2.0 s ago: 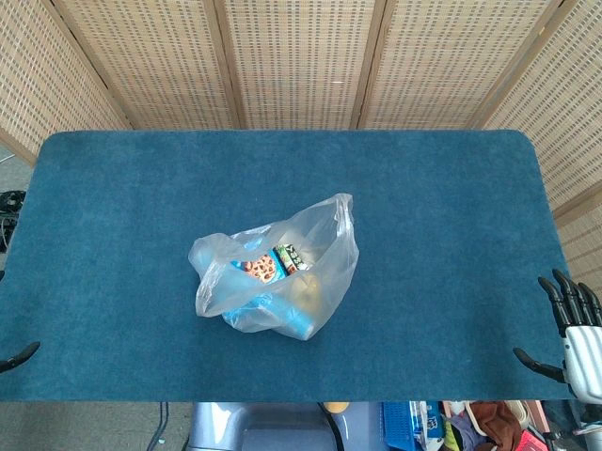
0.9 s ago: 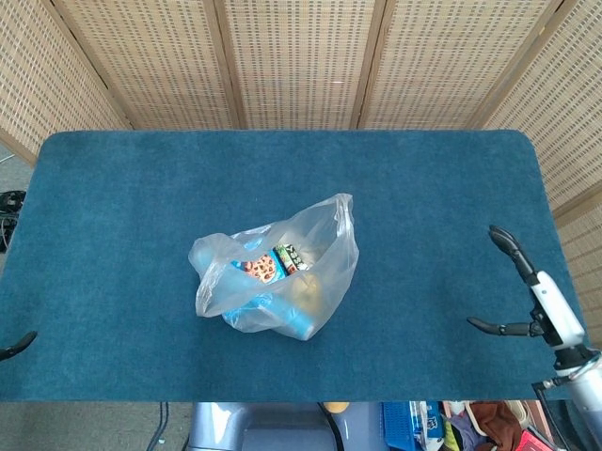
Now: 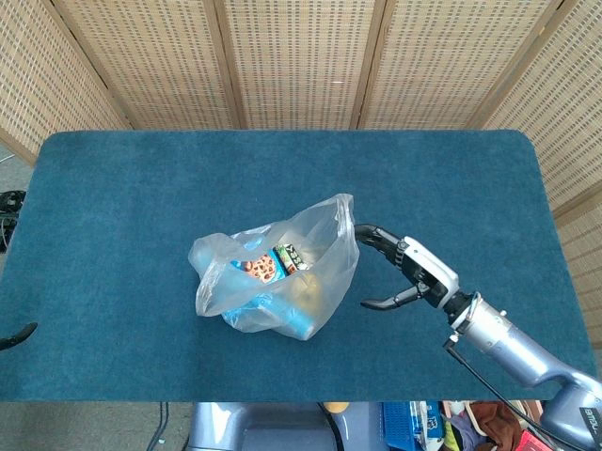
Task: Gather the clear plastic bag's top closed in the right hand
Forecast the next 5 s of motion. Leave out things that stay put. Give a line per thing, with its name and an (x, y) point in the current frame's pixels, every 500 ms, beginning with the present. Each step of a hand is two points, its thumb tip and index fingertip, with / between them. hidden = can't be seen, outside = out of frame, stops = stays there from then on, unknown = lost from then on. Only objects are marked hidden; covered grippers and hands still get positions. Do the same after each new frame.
clear plastic bag of groceries: (277, 271) (274, 270) (272, 270) (270, 272) (265, 276) (263, 279) stops
left robot hand: (37, 324)/(0, 254) (37, 323)/(0, 252) (38, 322)/(0, 252) (38, 322)/(0, 251) (44, 316)/(7, 244) (55, 299)/(25, 227) (111, 289)/(102, 221) (173, 287)/(183, 228) (208, 294)/(224, 240) (233, 308)/(254, 255) (250, 312)/(270, 256)
right robot hand: (361, 303)/(342, 233) (320, 291)/(298, 232) (298, 276)/(276, 225) (281, 278)/(256, 236) (266, 295)/(242, 260) (265, 310)/(247, 278) (269, 315)/(254, 284) (271, 315)/(255, 284) (266, 310)/(252, 280) (264, 301)/(251, 272) (263, 300)/(246, 268)

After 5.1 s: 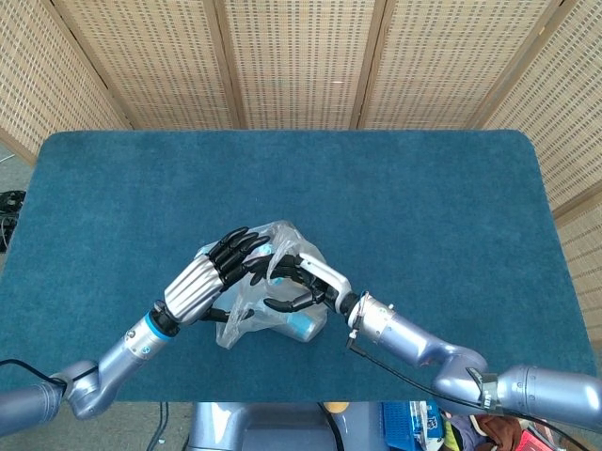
left robot hand: (253, 312)/(273, 256) (259, 296)/(277, 255) (245, 280)/(267, 241) (228, 257)/(250, 217) (223, 241)/(243, 198) (226, 231)/(246, 186) (218, 225)/(252, 187) (233, 228)/(261, 187) (246, 229)/(268, 184) (255, 230)/(278, 186) (264, 231)/(287, 187)
right robot hand: (263, 301)/(245, 268) (266, 301)/(249, 271) (265, 303)/(251, 273) (260, 305)/(246, 273) (252, 307)/(238, 271) (241, 308)/(226, 264) (234, 298)/(218, 257) (226, 296)/(210, 263) (223, 300)/(207, 272) (220, 301)/(209, 277) (217, 302)/(210, 288)

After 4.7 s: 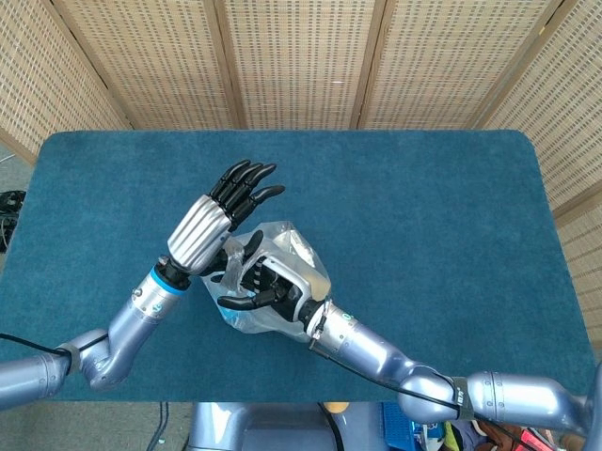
left robot hand: (261, 231)/(284, 188) (267, 230)/(290, 186) (265, 226)/(287, 181) (264, 236)/(277, 174) (260, 243)/(267, 165) (245, 243)/(253, 161) (234, 248)/(242, 164) (234, 247)/(244, 161) (227, 244)/(237, 161) (203, 241)/(220, 161) (198, 238)/(212, 158)
right robot hand: (217, 301)/(211, 279) (216, 303)/(209, 293) (214, 305)/(205, 298) (217, 301)/(206, 298) (219, 298)/(206, 299) (222, 296)/(210, 298) (223, 296)/(211, 299) (214, 303)/(202, 308) (219, 298)/(207, 308) (225, 292)/(212, 302) (226, 286)/(212, 298)

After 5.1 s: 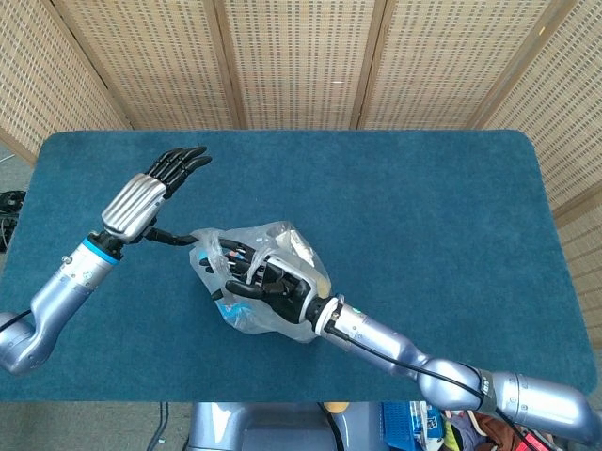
clear plastic bag of groceries: (262, 278) (262, 279) (262, 279) (262, 278) (262, 278) (262, 278) (261, 278) (258, 277) (256, 274) (258, 269) (261, 265)
left robot hand: (198, 238)/(211, 158) (216, 233)/(230, 152) (226, 240)/(241, 159) (220, 239)/(233, 161) (210, 238)/(217, 158) (191, 232)/(195, 149) (144, 211)/(132, 121) (102, 206)/(76, 112) (76, 222)/(41, 132) (53, 242)/(13, 157) (40, 257)/(0, 176)
right robot hand: (226, 285)/(212, 298) (219, 298)/(207, 312) (225, 292)/(211, 306) (231, 280)/(215, 296) (234, 275)/(218, 291) (233, 274)/(217, 290) (224, 271)/(208, 287) (215, 261)/(201, 280) (212, 243)/(217, 272) (217, 222)/(254, 263) (221, 209)/(268, 250)

